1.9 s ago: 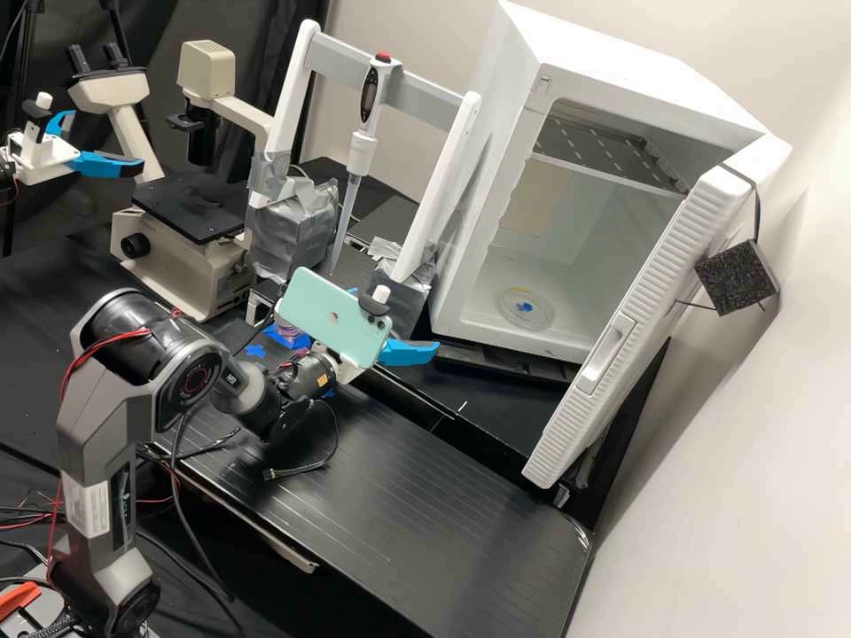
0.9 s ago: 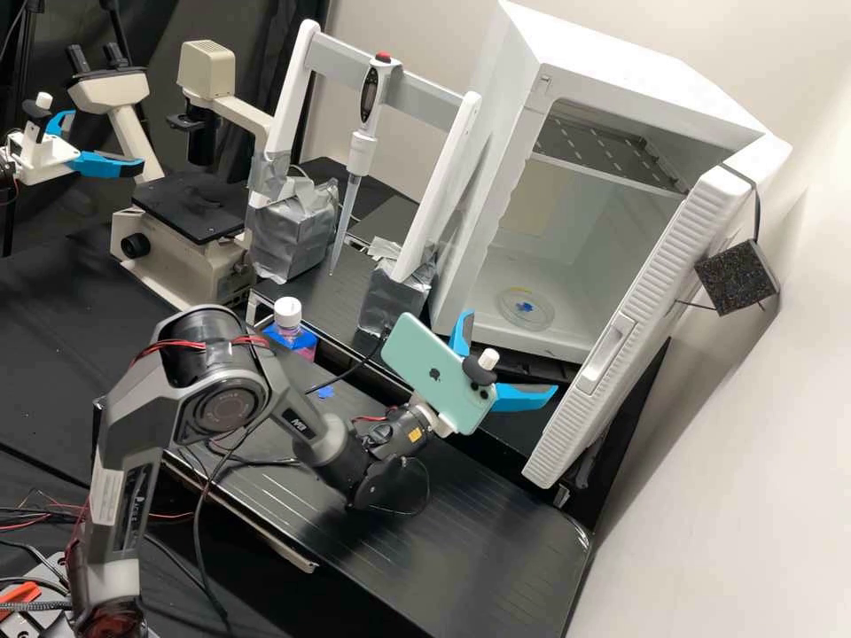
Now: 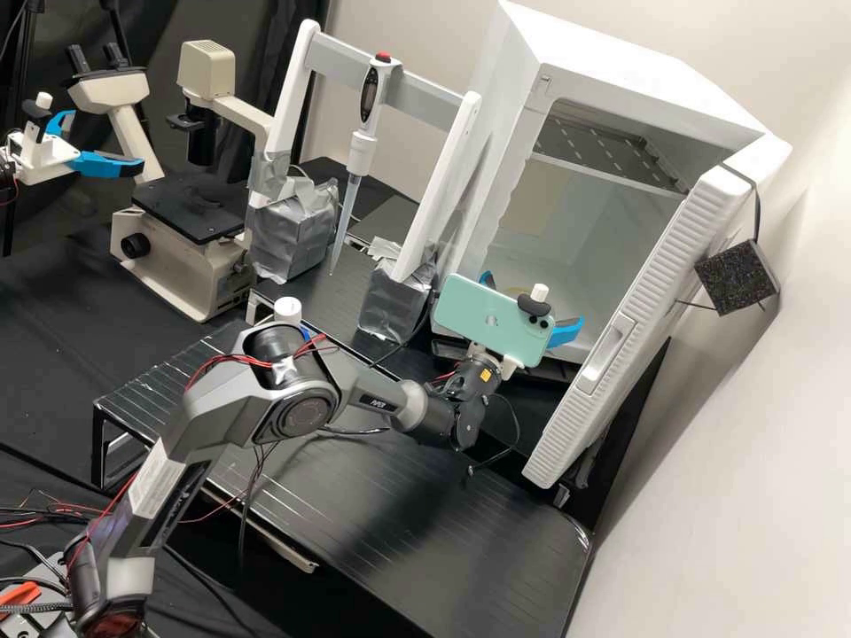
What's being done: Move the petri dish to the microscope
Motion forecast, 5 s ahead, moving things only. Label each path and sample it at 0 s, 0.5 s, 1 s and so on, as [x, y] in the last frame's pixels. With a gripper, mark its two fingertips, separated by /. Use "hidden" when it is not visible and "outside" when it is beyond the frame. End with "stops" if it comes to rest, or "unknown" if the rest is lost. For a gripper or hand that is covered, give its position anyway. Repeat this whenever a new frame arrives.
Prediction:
clear petri dish: [525, 308] hidden hidden hidden hidden hidden hidden hidden hidden [501, 352] [447, 358]
robot's right gripper: [583, 324]/[491, 276] [570, 311]/[479, 272] [569, 319]/[479, 284] [574, 322]/[485, 287] [562, 313]/[511, 292] [564, 314]/[513, 294] [563, 315]/[512, 295] [564, 320]/[512, 300] [568, 340]/[514, 315] [551, 365]/[494, 337] [488, 364]/[430, 333]

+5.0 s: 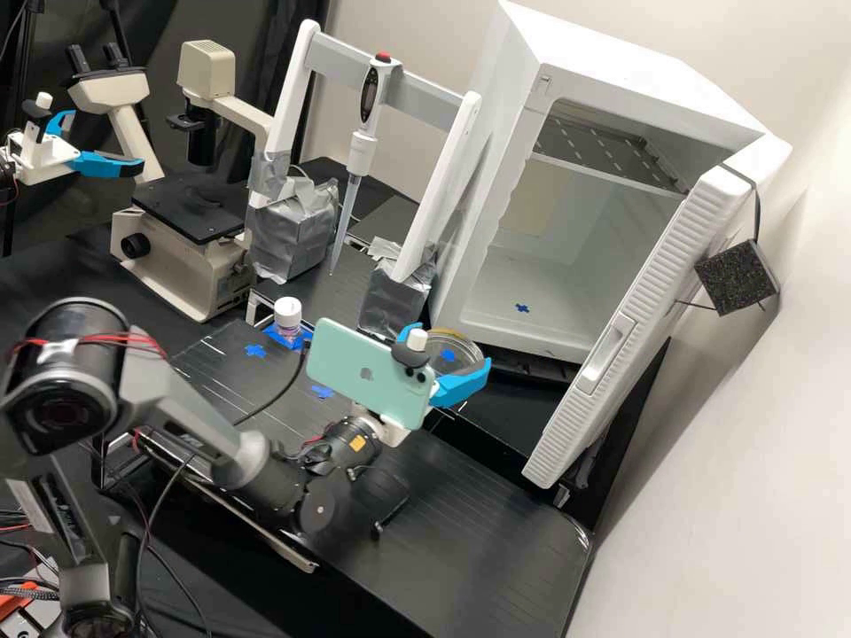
clear petri dish: [447, 358] [314, 292] [207, 254] [191, 244] [175, 215] [165, 186] hidden hidden hidden hidden hidden
robot's right gripper: [488, 364]/[430, 333] [357, 293]/[291, 274] [250, 244]/[173, 241] [234, 238]/[157, 239] [217, 197]/[139, 202] [214, 173]/[143, 174] [207, 177]/[142, 176] [221, 180]/[159, 177] [218, 172]/[158, 169] [217, 193]/[160, 190] [238, 201]/[141, 197]

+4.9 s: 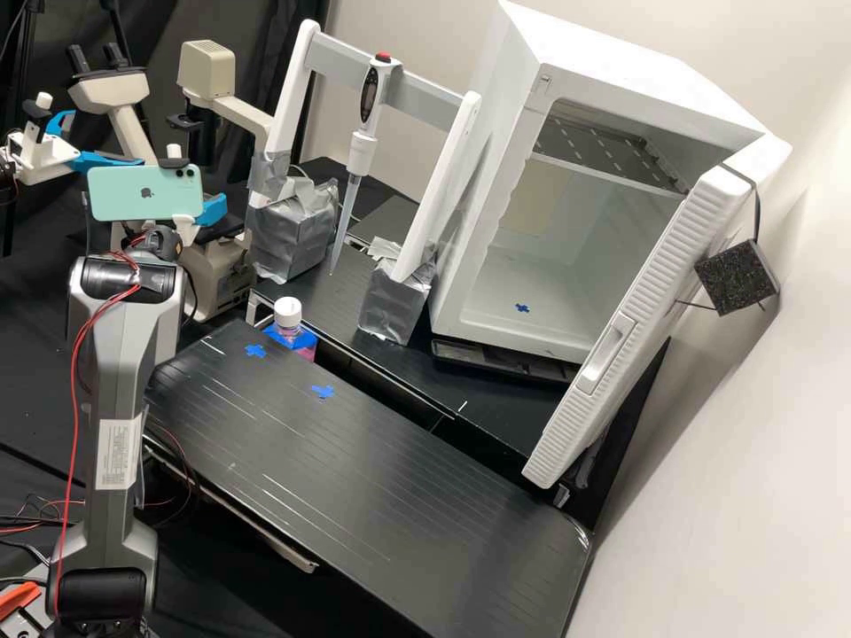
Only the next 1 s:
robot's right gripper: [224, 197]/[156, 195] [242, 204]/[145, 201] [237, 204]/[132, 202]

